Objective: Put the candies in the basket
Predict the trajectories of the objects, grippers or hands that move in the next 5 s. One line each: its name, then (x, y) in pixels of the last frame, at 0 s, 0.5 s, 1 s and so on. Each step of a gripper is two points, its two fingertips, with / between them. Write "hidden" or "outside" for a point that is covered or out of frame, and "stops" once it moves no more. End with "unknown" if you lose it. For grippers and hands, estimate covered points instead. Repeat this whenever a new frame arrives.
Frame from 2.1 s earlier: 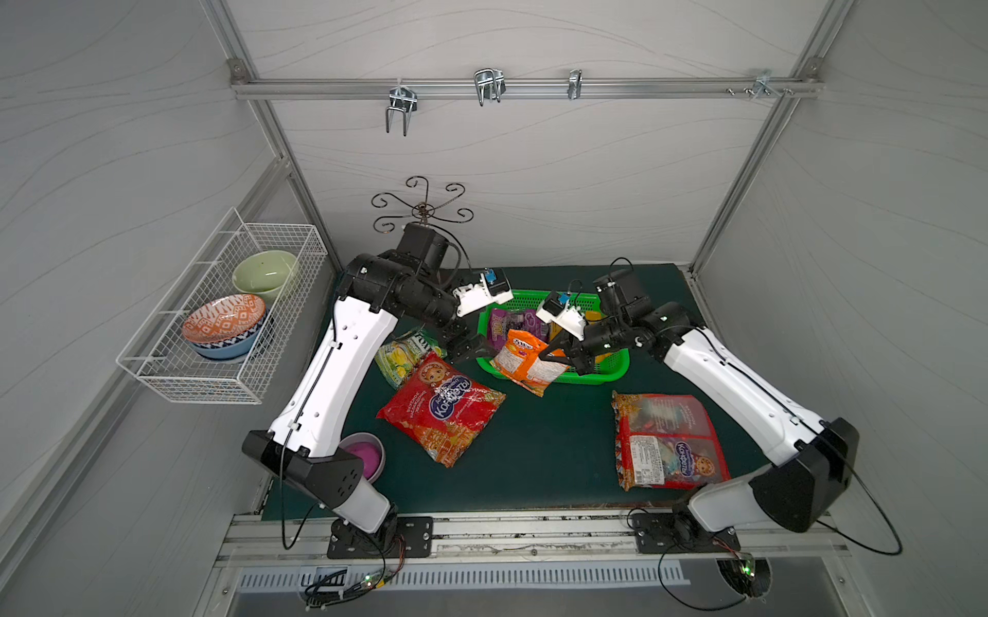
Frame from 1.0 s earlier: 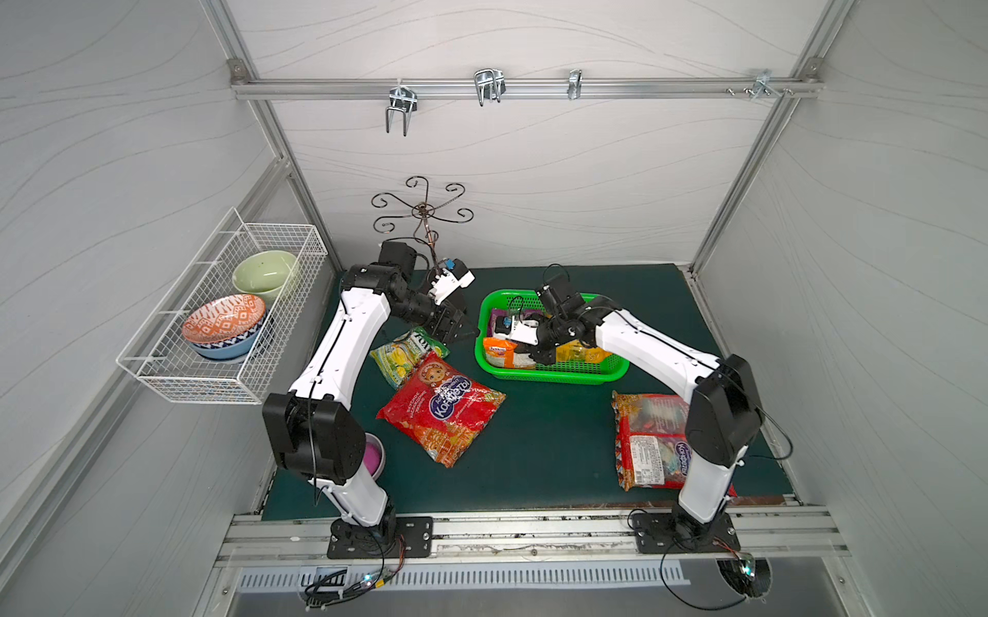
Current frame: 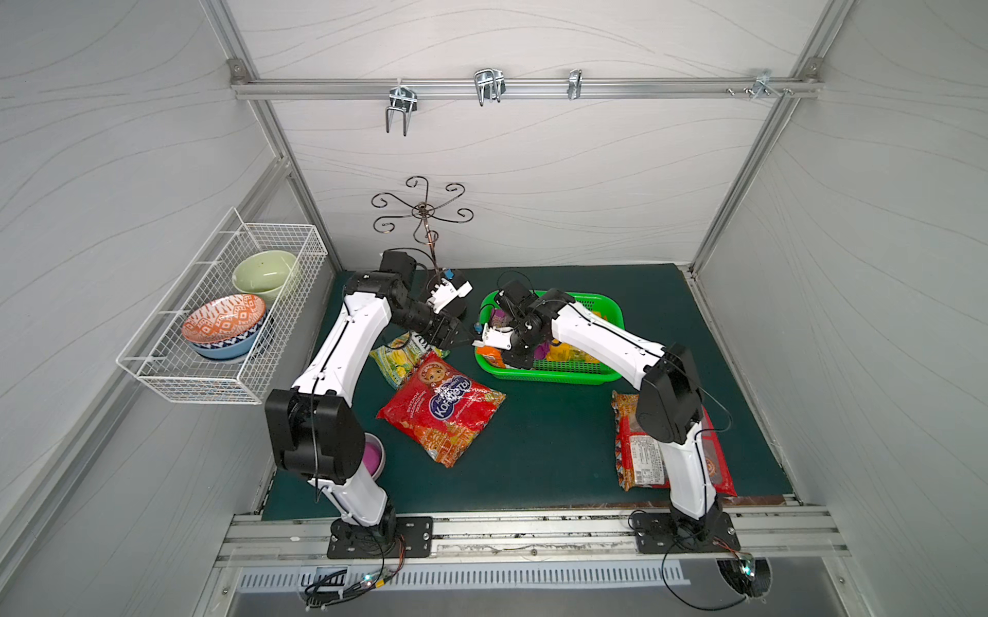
orange candy bag: (502, 356) (510, 362) (514, 364) (514, 364) (515, 364) (516, 364) (516, 364) (516, 364) (516, 364) (527, 363) (532, 361)
robot's left gripper: (459, 328)/(472, 340) (458, 334)/(469, 346) (478, 345)/(485, 354) (438, 334)/(452, 342) (394, 356)/(414, 357) (381, 374)/(402, 371) (383, 371)/(403, 367) (392, 363)/(411, 357) stops
robot's right gripper: (509, 363)/(509, 361) (529, 377)/(531, 370) (527, 372)/(527, 370) (532, 356)/(537, 345) (515, 343)/(526, 326) (453, 342)/(467, 330) (432, 350)/(445, 341) (439, 354)/(451, 352) (434, 355)/(443, 355) (449, 345)/(461, 345) (450, 335)/(462, 337)

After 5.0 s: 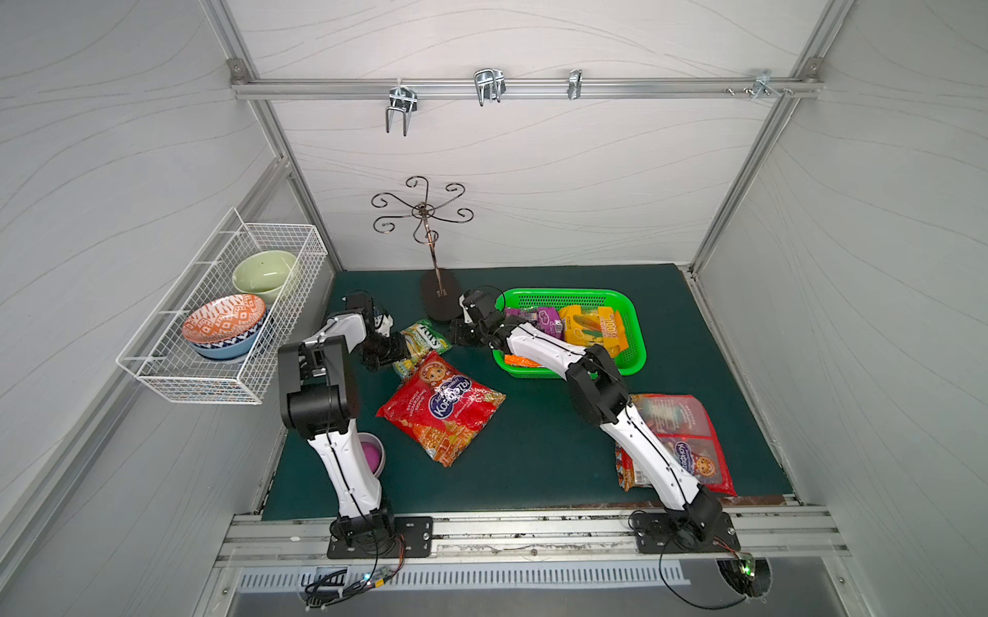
green and yellow candy bag: (418, 349) (418, 349) (418, 349) (417, 349) (419, 340) (452, 304) (547, 306) (596, 335) (598, 352) (593, 359) (589, 361)
robot's left gripper: (391, 363)/(409, 358) (393, 362)/(410, 357) (394, 362)/(411, 358) (396, 363)/(413, 359) (397, 356)/(416, 353) (406, 355)/(423, 355) (432, 360)/(448, 365) stops
robot's right gripper: (449, 336)/(461, 337) (437, 340)/(449, 342) (438, 340)/(447, 342) (445, 343)/(445, 343) (445, 332)/(445, 332) (454, 284)/(454, 284) (539, 270)/(539, 270) (605, 314)/(605, 314) (614, 336)/(614, 336) (599, 345)/(599, 345) (590, 344)/(590, 344)

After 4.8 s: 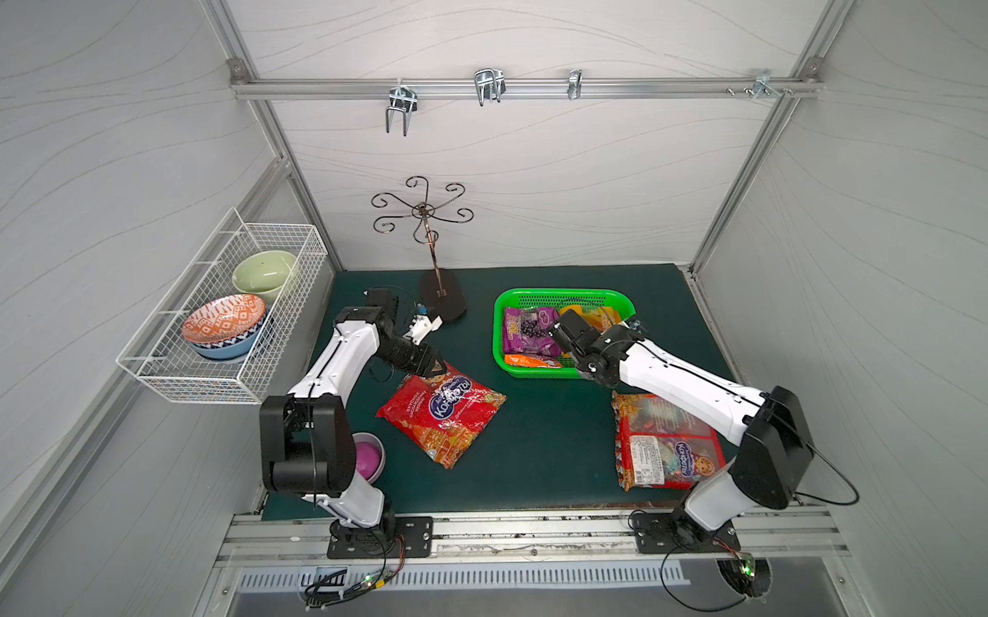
robot's left gripper: (429, 366)/(446, 371) (429, 366)/(446, 371) (434, 366)/(450, 372) (442, 367)/(458, 375) (434, 376)/(451, 386) (432, 377)/(449, 387) (431, 378)/(448, 389) (430, 380)/(447, 391) (434, 372)/(451, 383) stops
robot's right gripper: (598, 351)/(598, 351) (575, 329)/(576, 331) (600, 332)/(614, 344) (617, 351)/(639, 355) (611, 366)/(622, 384) (610, 368)/(611, 370) (620, 362)/(625, 372) (639, 372)/(653, 387) (707, 415)/(722, 442) (672, 406)/(683, 433) (626, 413)/(640, 438)

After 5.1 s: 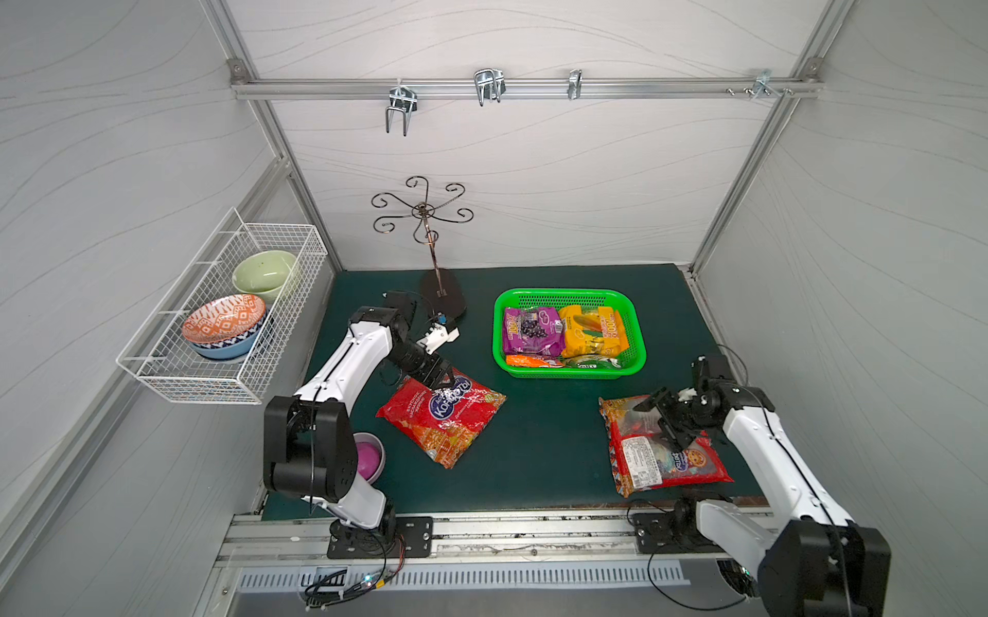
large red bag with clear back: (659, 443) (658, 443) (632, 449) (619, 452) (618, 452) (618, 449) (635, 427) (680, 386) (653, 379) (598, 379) (590, 372)
robot's left gripper: (437, 373)/(453, 384) (440, 374)/(456, 384) (441, 374)/(457, 384) (455, 380)/(468, 391) (499, 393)/(506, 410) (504, 397)/(510, 414) (505, 392)/(511, 410) (516, 347)/(521, 373) (526, 314)/(534, 347) (562, 330)/(570, 358) (576, 345)/(591, 370)
robot's right gripper: (635, 411)/(651, 438) (696, 405)/(706, 444) (660, 397)/(670, 434) (646, 392)/(666, 428) (689, 436)/(706, 478) (675, 460)/(676, 461) (686, 409)/(686, 409) (706, 352)/(706, 352) (686, 342)/(686, 342) (631, 338)/(631, 338) (613, 328)/(613, 328)

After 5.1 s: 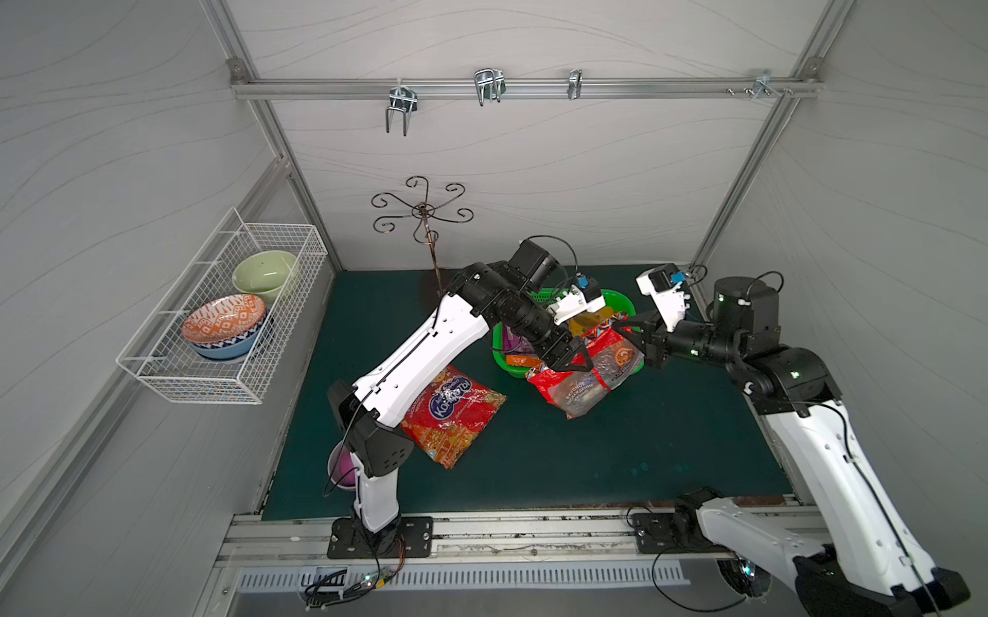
large red bag with clear back: (588, 370) (587, 370) (573, 356) (532, 293) (523, 288) (522, 292) (538, 306) (551, 321) (554, 320) (554, 319) (565, 319)
robot's left gripper: (576, 346)/(590, 369) (584, 355)/(584, 355) (572, 336)/(572, 336) (530, 274)/(530, 274) (519, 265)/(519, 265) (521, 278)/(521, 278) (552, 293)/(556, 295) (570, 299)/(595, 308) (506, 285)/(532, 293) (503, 305)/(528, 314) (505, 315)/(529, 323)
robot's right gripper: (613, 327)/(613, 327) (613, 322)/(613, 322) (624, 313)/(657, 304) (627, 305)/(652, 323) (605, 298)/(625, 322) (613, 308)/(632, 334) (629, 311)/(651, 337) (632, 333)/(661, 352) (594, 325)/(608, 333) (591, 336)/(596, 340) (607, 333)/(607, 333)

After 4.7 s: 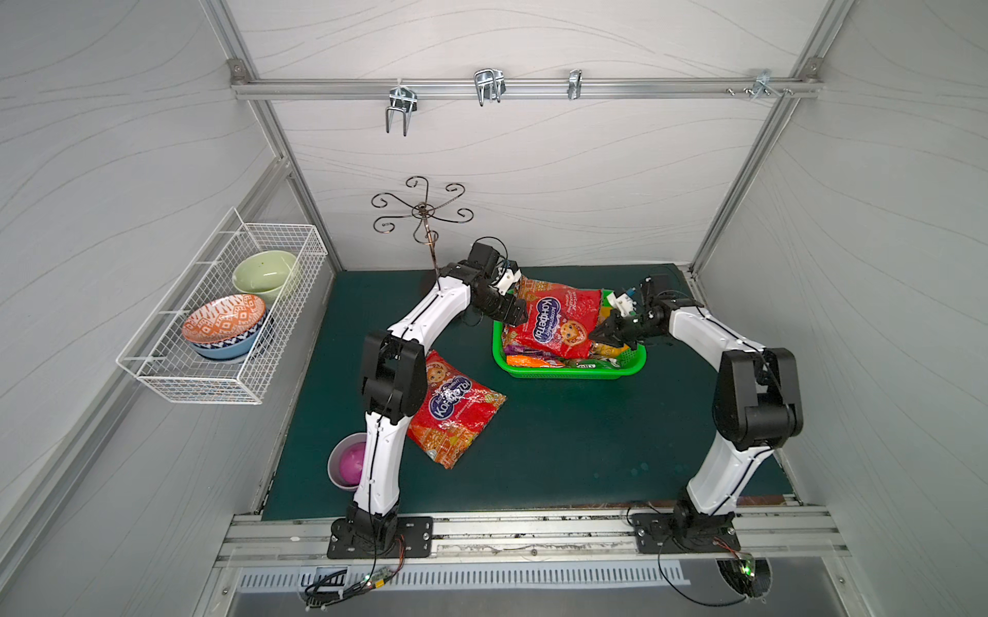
robot's left gripper: (502, 311)/(527, 320) (506, 318)/(529, 325) (520, 324)/(530, 327) (529, 324)/(529, 324) (517, 326)/(517, 326) (505, 331)/(505, 331) (499, 330)/(502, 330) (472, 326)/(483, 331) (424, 374)/(441, 379) (402, 381)/(418, 384) (399, 383)/(415, 384)
robot's right gripper: (591, 338)/(591, 338) (610, 334)/(610, 334) (608, 338)/(608, 338) (608, 338)/(608, 338) (593, 341)/(593, 341) (596, 344)/(596, 344) (605, 338)/(611, 344) (608, 312)/(619, 314) (516, 431)/(513, 404) (483, 468)/(471, 445) (473, 441)/(472, 439)

